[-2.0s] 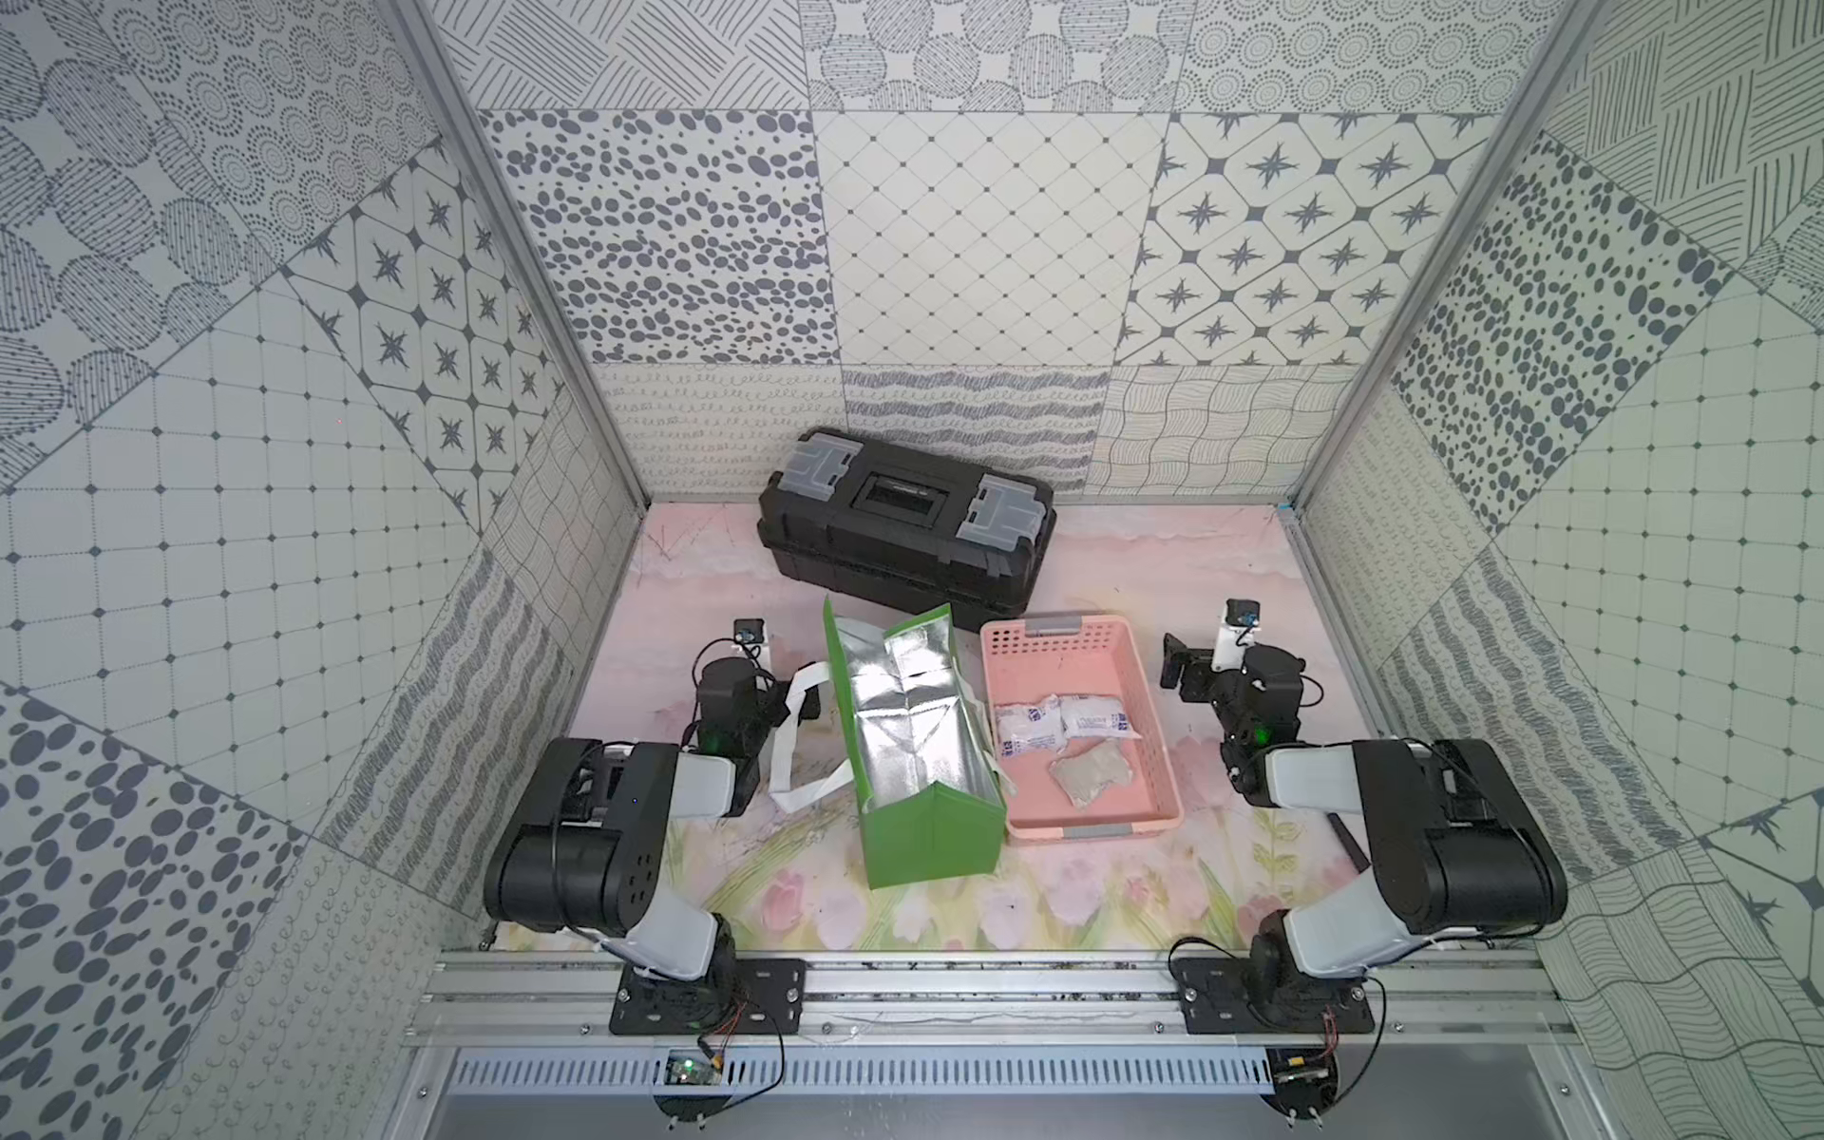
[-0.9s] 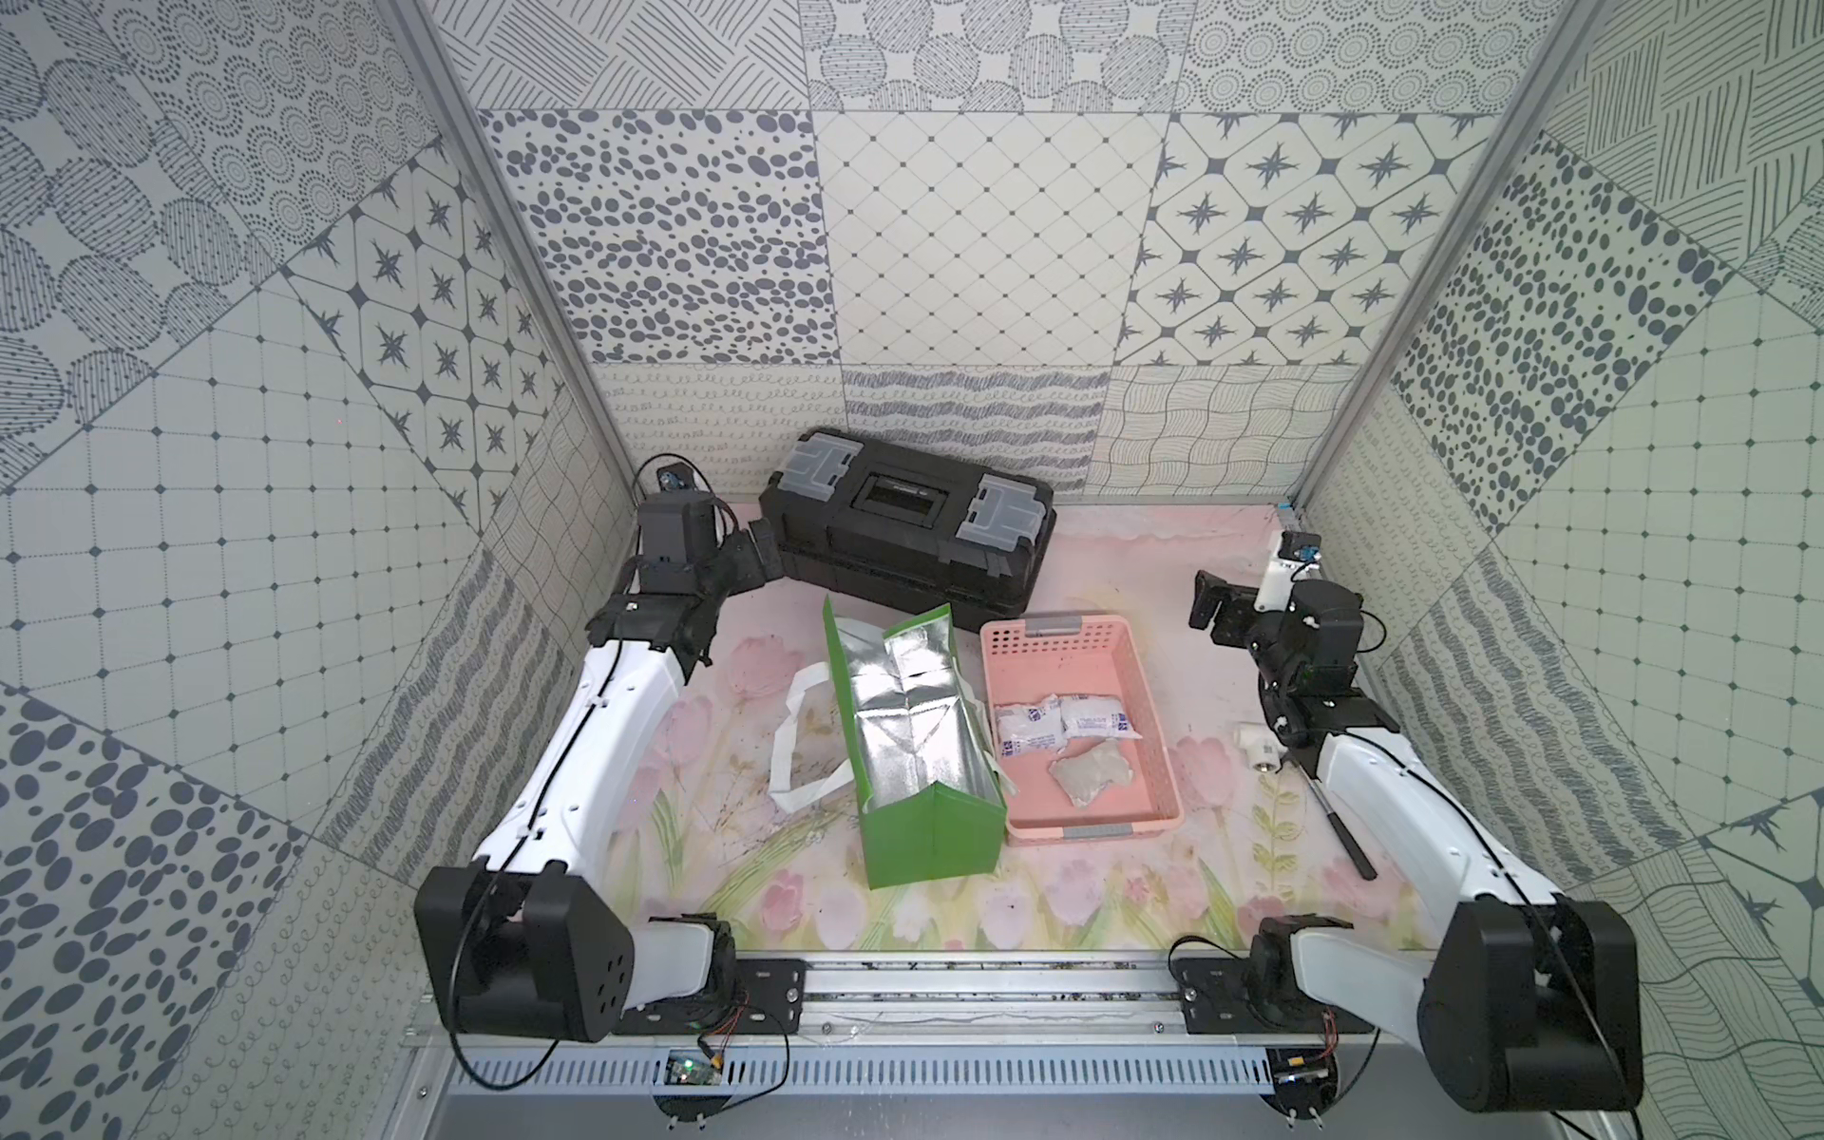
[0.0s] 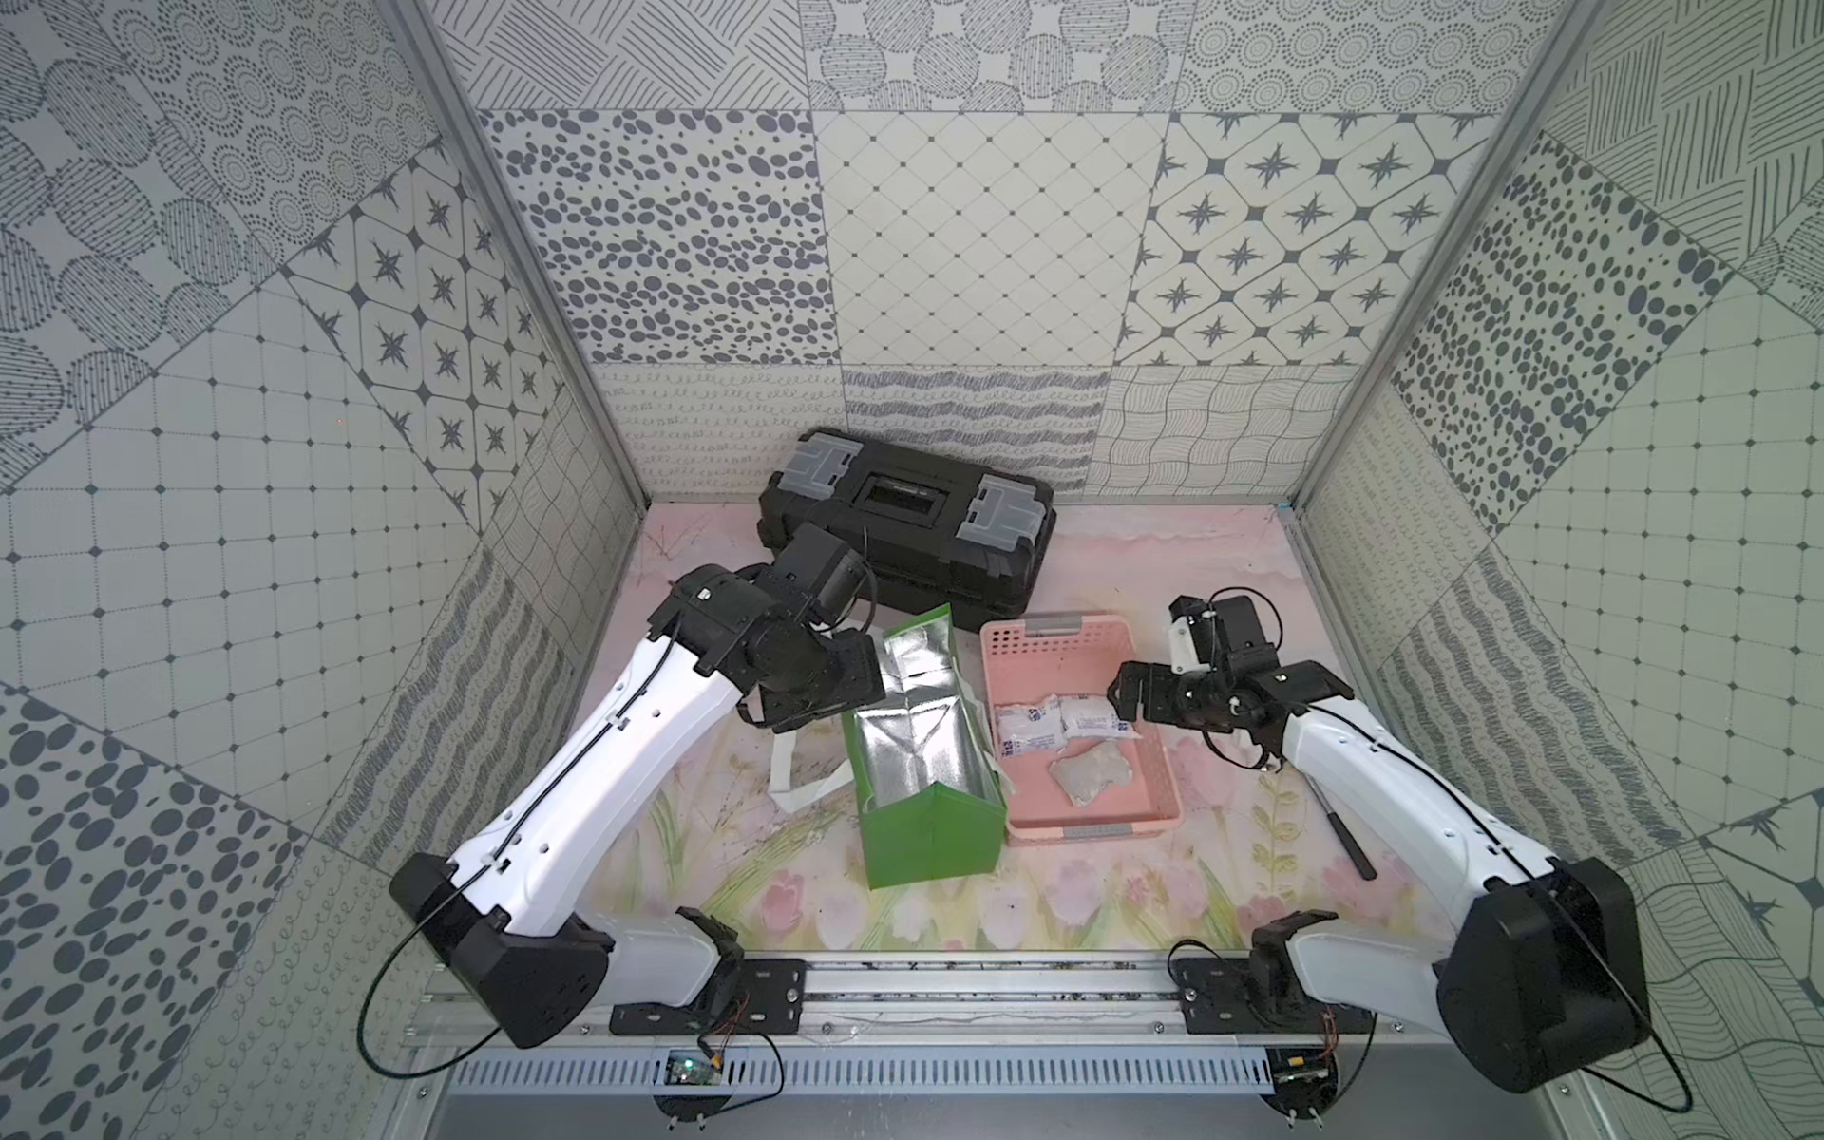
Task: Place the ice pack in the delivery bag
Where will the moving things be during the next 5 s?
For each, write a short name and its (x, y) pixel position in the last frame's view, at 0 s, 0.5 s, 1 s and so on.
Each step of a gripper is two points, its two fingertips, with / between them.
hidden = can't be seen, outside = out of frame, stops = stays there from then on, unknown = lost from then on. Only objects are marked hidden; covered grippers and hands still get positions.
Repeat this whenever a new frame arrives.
green insulated delivery bag: (915, 747) (920, 734) (939, 694) (956, 669) (942, 685) (949, 687) (952, 682) (958, 687) stops
pink plastic basket: (1077, 724) (1080, 723) (1101, 706) (1129, 684) stops
translucent grey ice pack: (1089, 769) (1091, 768) (1111, 752) (1137, 730) (1137, 730) (1137, 730) (1137, 730) (1129, 561) (975, 570) hidden hidden
white printed ice pack: (1094, 715) (1097, 715) (1119, 703) (1149, 684) stops
white printed ice pack: (1029, 724) (1032, 722) (1056, 703) (1083, 681) stops
robot's left gripper: (824, 704)/(878, 685) (852, 688)/(853, 688) (895, 630)/(896, 630) (909, 616)/(909, 615) (895, 628)/(895, 628) (902, 626)/(902, 626) (905, 623)/(905, 622) stops
robot's right gripper: (1111, 692)/(1177, 702) (1136, 719)/(1166, 725) (1172, 702)/(1176, 703) (1184, 664)/(1228, 670) (1136, 719)/(1183, 676) (1127, 759)/(1153, 703) (1122, 752)/(1137, 724) (1104, 595)/(1135, 574) (954, 601)/(983, 575) (1069, 543)/(1132, 511) (1133, 704)/(1173, 654)

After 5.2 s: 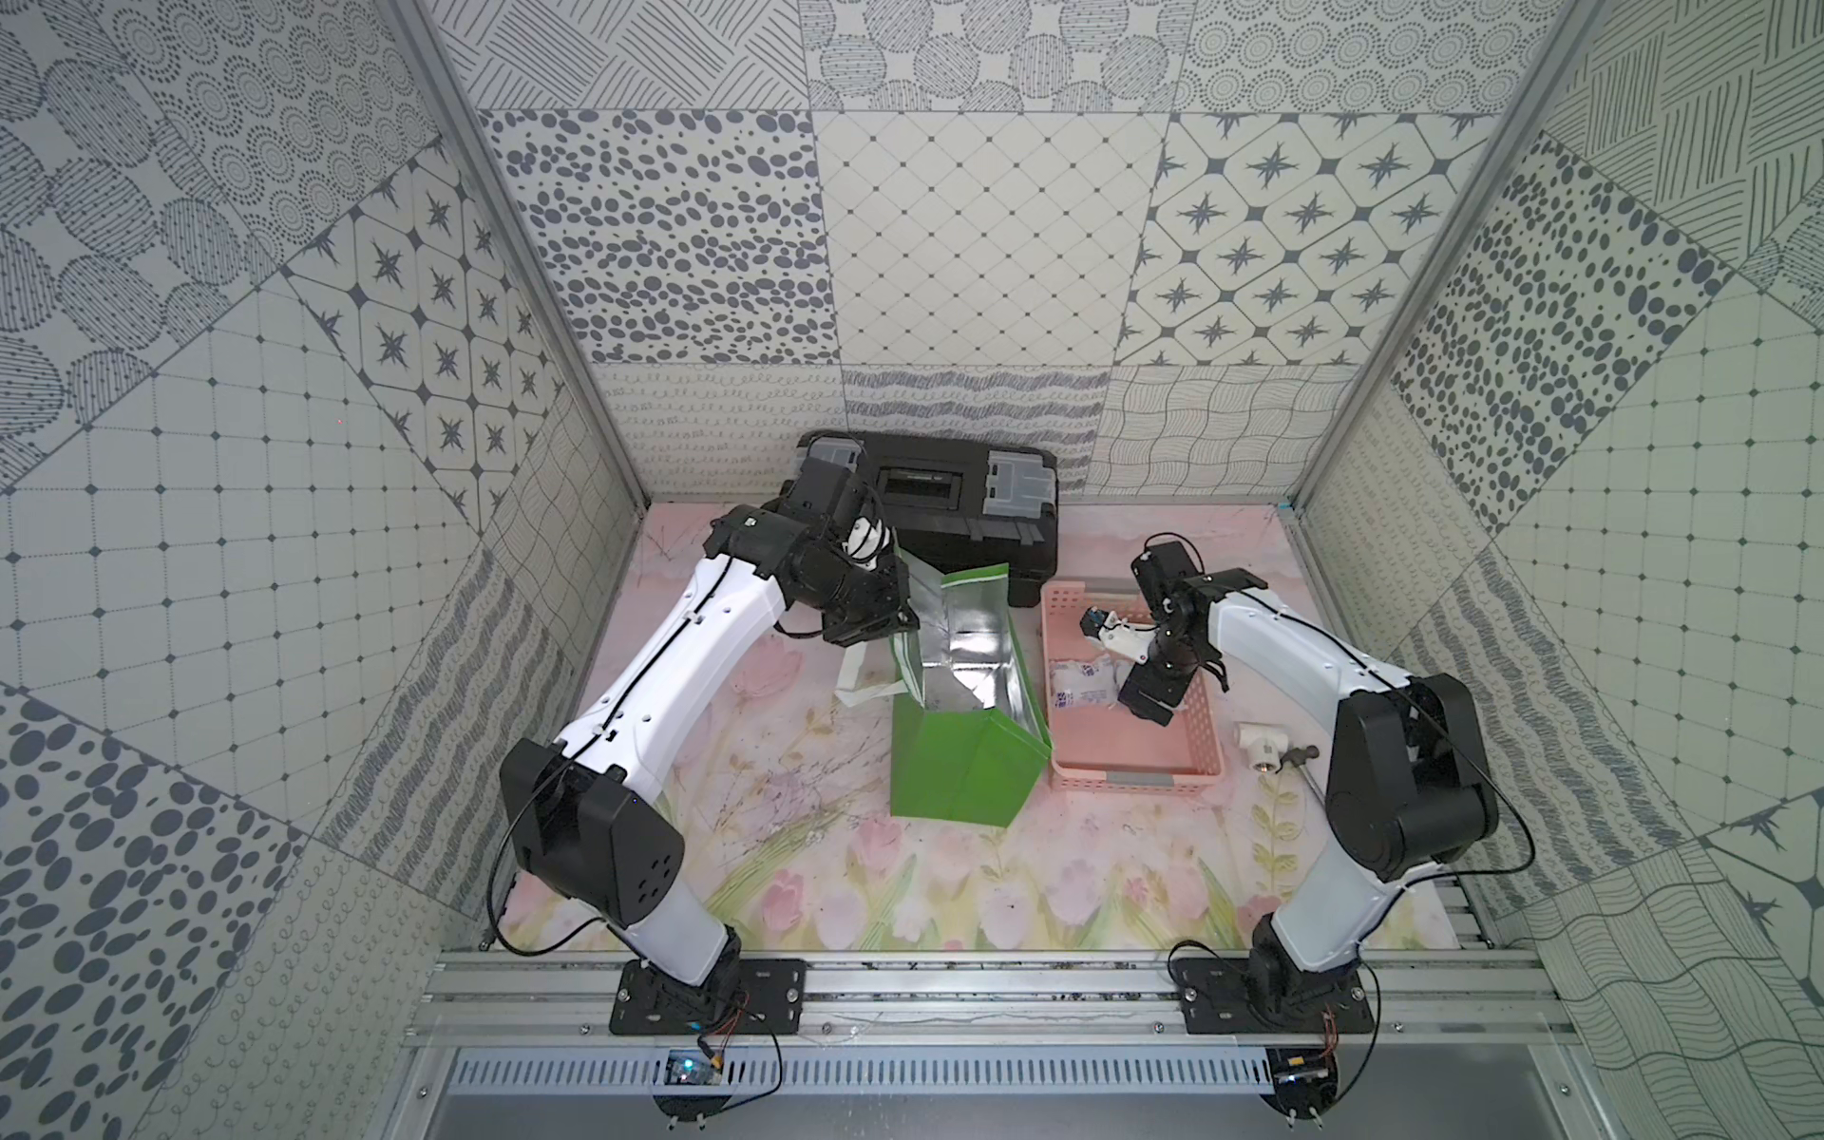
white printed ice pack: (1149, 684) (1146, 674) (1122, 608) (1057, 513) hidden hidden hidden hidden hidden hidden hidden
white printed ice pack: (1083, 681) (1083, 681) (1083, 681) (1083, 681) (1083, 681) (1083, 681) (1083, 681) (1082, 681) (1095, 645) (1067, 569) (983, 639)
robot's right gripper: (1140, 713)/(1169, 657) (1134, 711)/(1153, 673) (1132, 635)/(1160, 604) (1004, 558)/(1036, 519) (964, 587)/(1012, 534) (1102, 622)/(1150, 572) (1089, 708)/(1102, 647) (1073, 719)/(1078, 663) (1081, 699)/(1090, 662) (1082, 581)/(1112, 543) (958, 624)/(986, 576)

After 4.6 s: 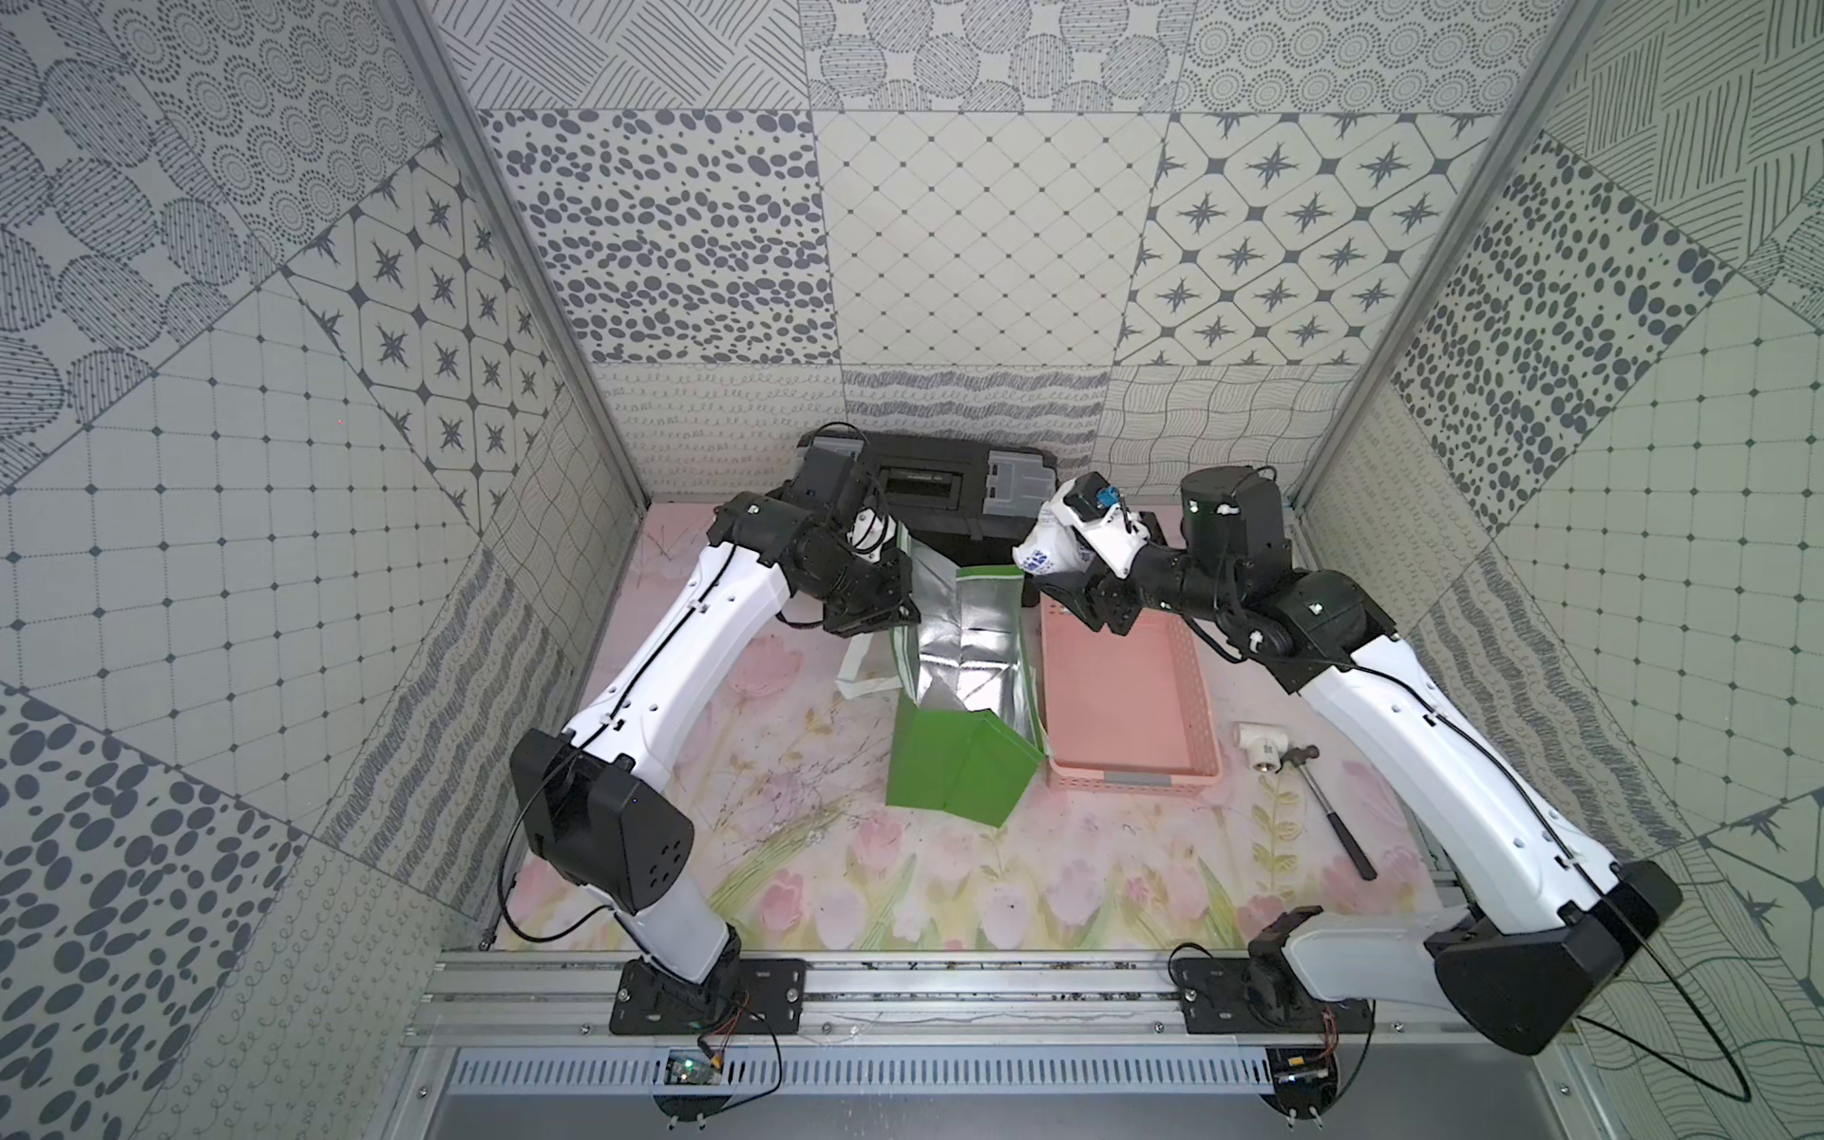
white printed ice pack: (1046, 547) (961, 673) (966, 673) (972, 673) (973, 673) (972, 673) (972, 673) (972, 673) (972, 673) hidden hidden
robot's left gripper: (918, 616)/(918, 616) (918, 615)/(919, 615) (894, 622)/(947, 609) (894, 687)/(931, 680) (897, 699)/(907, 697) (877, 691)/(893, 687) (869, 682)/(881, 678) (882, 676)/(884, 676) (894, 677)/(895, 677) (913, 671)/(913, 670) (916, 665)/(917, 665)
robot's right gripper: (1039, 578)/(1069, 536) (957, 629)/(993, 570) (1051, 538)/(1113, 486) (1108, 656)/(1170, 626) (1106, 653)/(1168, 624) (1094, 657)/(1150, 622) (1088, 661)/(1143, 624) (1068, 668)/(1106, 612) (977, 703)/(981, 644) (933, 702)/(930, 673) (925, 704)/(921, 680)

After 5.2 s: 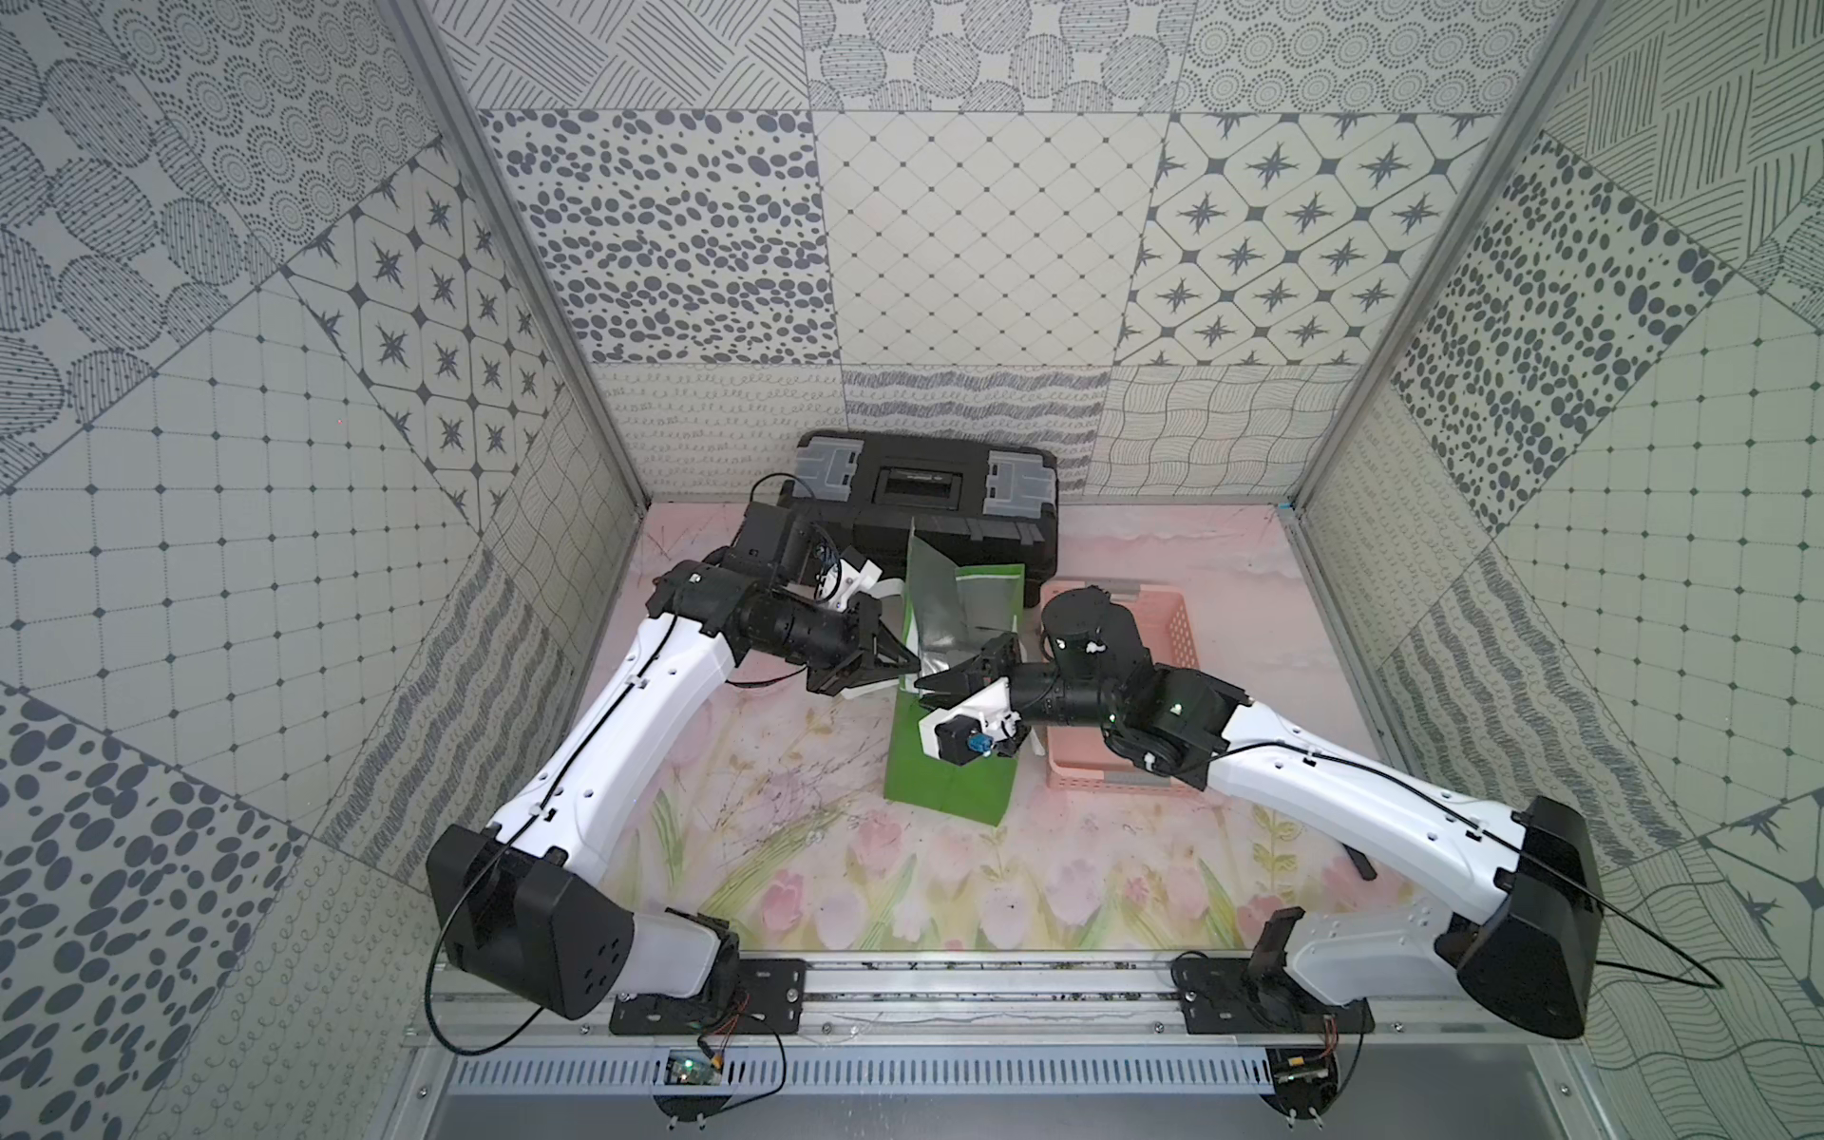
robot's right gripper: (921, 703)/(917, 684) (920, 697)/(917, 682) (921, 699)/(918, 683) (917, 701)/(915, 688) (926, 698)/(922, 675) (924, 689)/(921, 672) (919, 693)/(915, 677) (913, 692)/(911, 679) (912, 694)/(910, 683) (912, 688)/(912, 685) (909, 658)/(909, 656)

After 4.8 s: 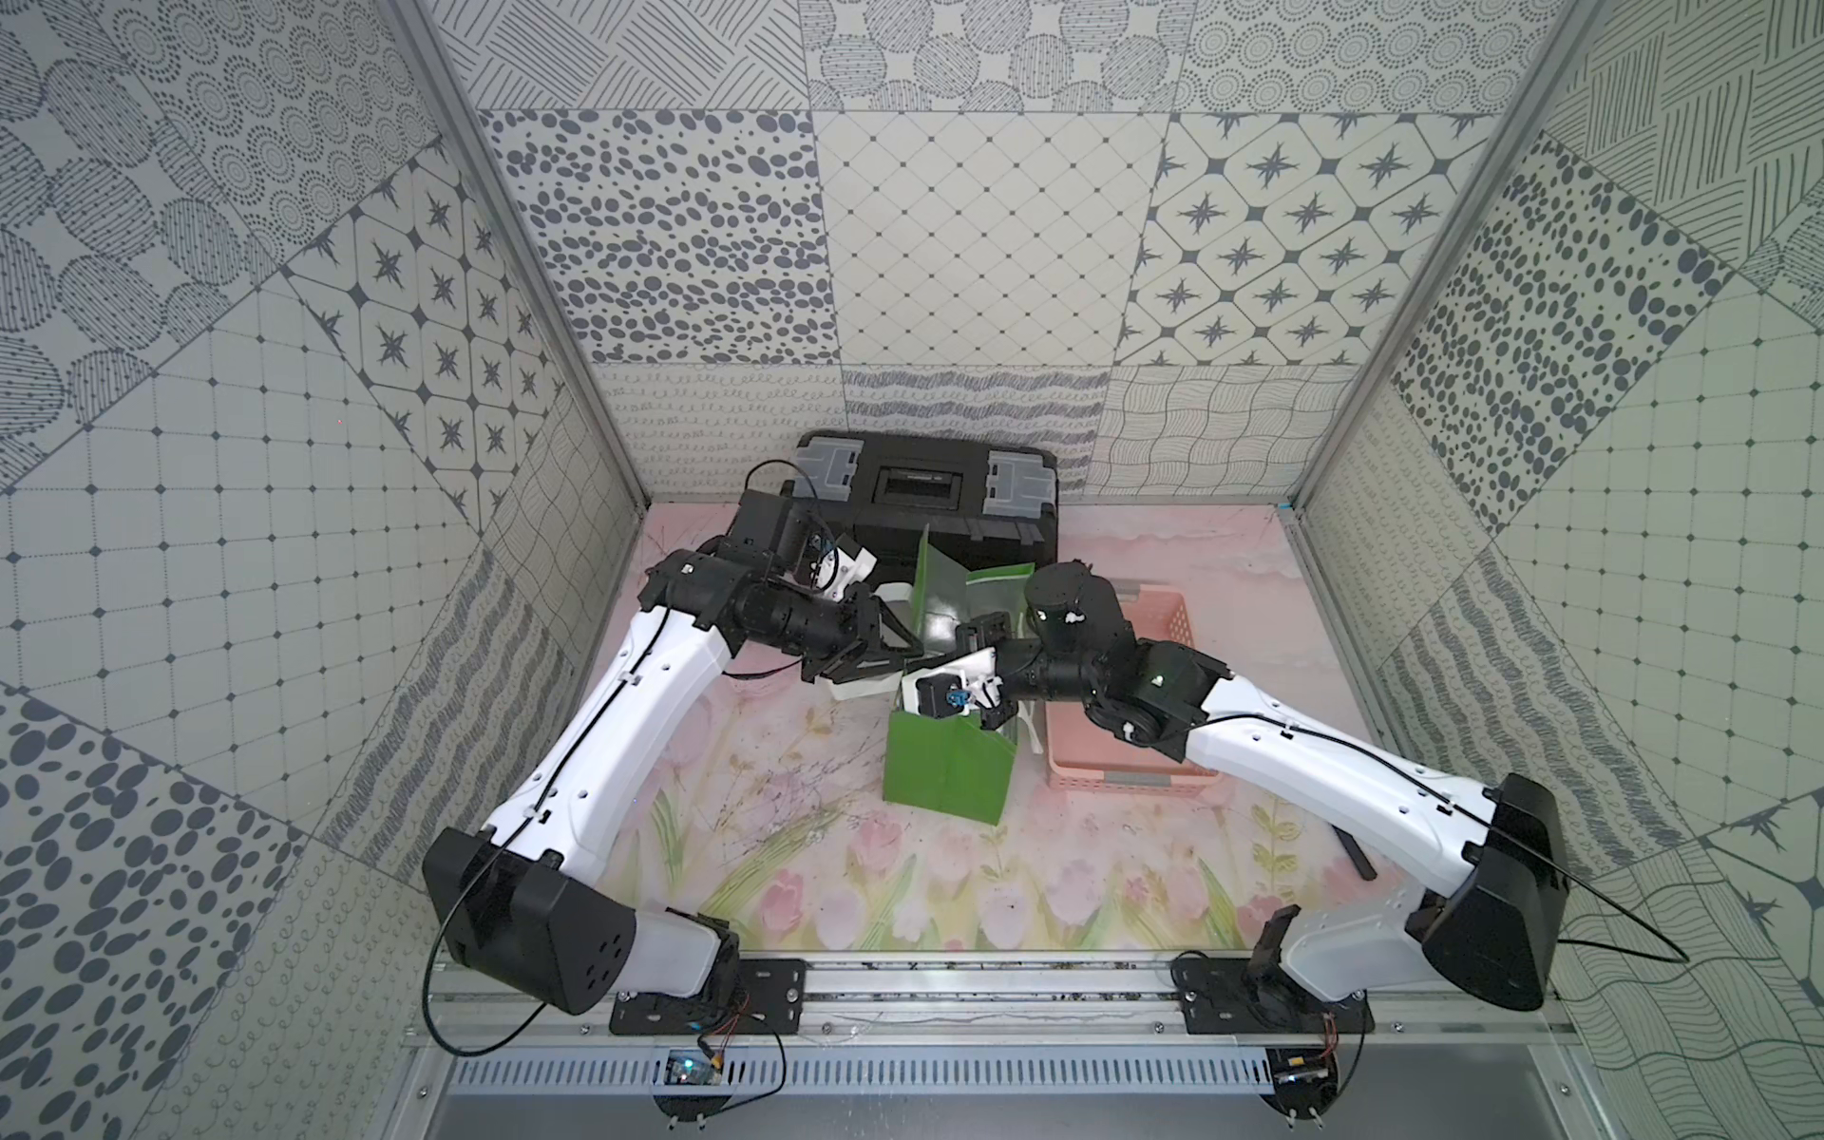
robot's left gripper: (904, 660)/(920, 650) (871, 640)/(905, 617) (880, 680)/(910, 663) (901, 671)/(909, 667) stops
robot's right gripper: (911, 669)/(911, 667) (913, 652)/(913, 649) (951, 653)/(954, 625) (956, 677)/(958, 645) (926, 713)/(924, 691) (910, 721)/(907, 700) (905, 708)/(904, 685) (898, 704)/(896, 683) (895, 694)/(894, 684) (897, 683)/(897, 681) (903, 700)/(901, 677)

